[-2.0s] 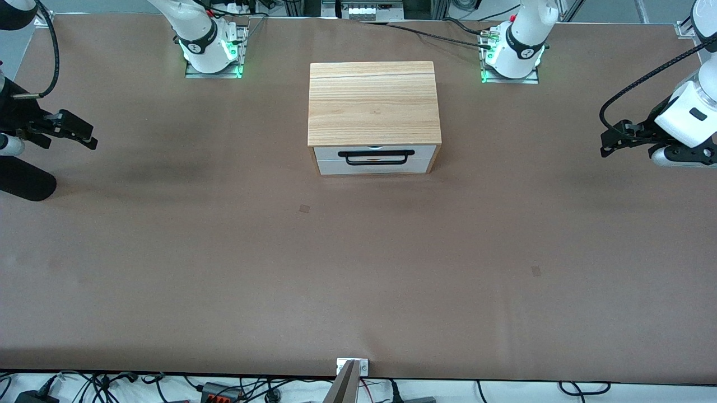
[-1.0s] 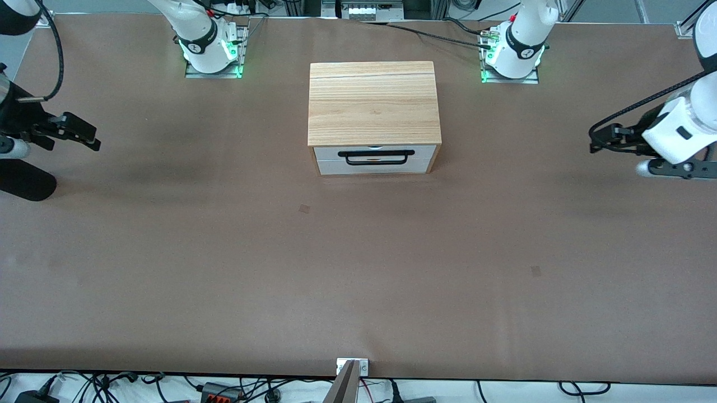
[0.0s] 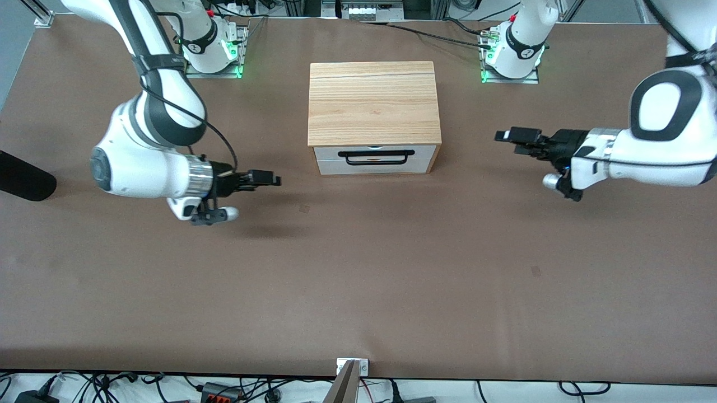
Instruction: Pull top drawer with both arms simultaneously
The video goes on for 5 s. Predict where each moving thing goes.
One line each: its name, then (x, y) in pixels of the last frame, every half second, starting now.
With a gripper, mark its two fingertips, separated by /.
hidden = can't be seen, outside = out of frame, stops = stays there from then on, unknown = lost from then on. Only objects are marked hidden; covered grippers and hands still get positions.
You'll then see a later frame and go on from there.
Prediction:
robot's left gripper: (495, 136)/(512, 149) (442, 154)/(449, 168) (414, 152)/(413, 168) (405, 151)/(402, 166) (397, 146)/(394, 159) (397, 147)/(394, 159) (398, 148)/(394, 159) (408, 170)/(405, 177) (403, 165)/(400, 172) (399, 161)/(397, 165) (398, 160)/(397, 163)
robot's right gripper: (255, 187)/(279, 182) (306, 192)/(319, 185) (346, 184)/(355, 174) (356, 180)/(360, 169) (360, 169)/(363, 159) (358, 164)/(359, 155) stops

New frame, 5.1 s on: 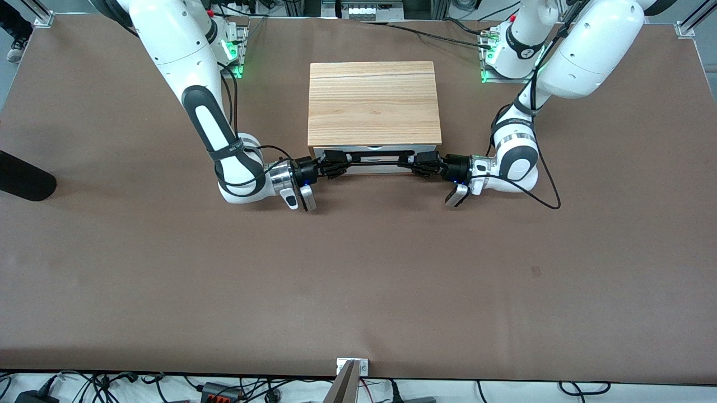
white-fronted wooden drawer with black handle: (374, 116) (374, 120) (375, 136) (375, 155) (375, 163) stops
robot's left gripper: (398, 160)/(397, 163) (398, 162)/(397, 165) (400, 180)/(399, 182) (402, 201)/(401, 203) (409, 205)/(406, 214) (418, 204)/(413, 218) (449, 215)/(450, 234) (491, 210)/(505, 229) (568, 208)/(600, 232) (622, 196)/(671, 207) (612, 160)/(659, 164)
robot's right gripper: (359, 159)/(359, 156) (360, 161)/(360, 159) (361, 179)/(362, 176) (363, 199)/(363, 197) (362, 208)/(362, 205) (352, 218)/(354, 206) (317, 231)/(328, 220) (279, 238)/(301, 231) (216, 234)/(244, 230) (145, 210)/(181, 214) (31, 179)/(76, 187)

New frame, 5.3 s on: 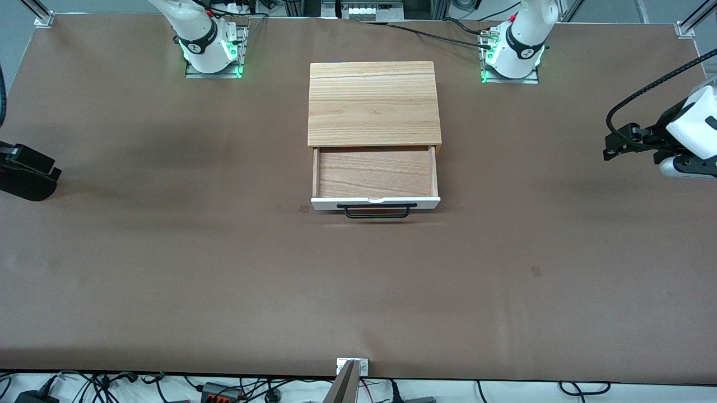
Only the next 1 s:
robot's left gripper: (606, 156)/(652, 160) (593, 156)/(637, 159) (591, 149)/(635, 153)
robot's right gripper: (12, 167)/(57, 176) (47, 156)/(89, 162) (50, 148)/(91, 153)

